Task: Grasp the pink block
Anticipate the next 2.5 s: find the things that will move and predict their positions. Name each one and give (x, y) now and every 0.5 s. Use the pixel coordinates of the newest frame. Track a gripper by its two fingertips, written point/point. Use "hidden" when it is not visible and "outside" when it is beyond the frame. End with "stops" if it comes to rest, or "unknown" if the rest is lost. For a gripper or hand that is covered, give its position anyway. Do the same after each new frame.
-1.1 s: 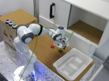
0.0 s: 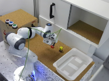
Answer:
gripper: (53, 43)/(48, 42) (54, 45)/(48, 43) (55, 45)/(49, 43) (55, 45)/(50, 43) (54, 45)/(52, 44) (55, 43)/(53, 43)

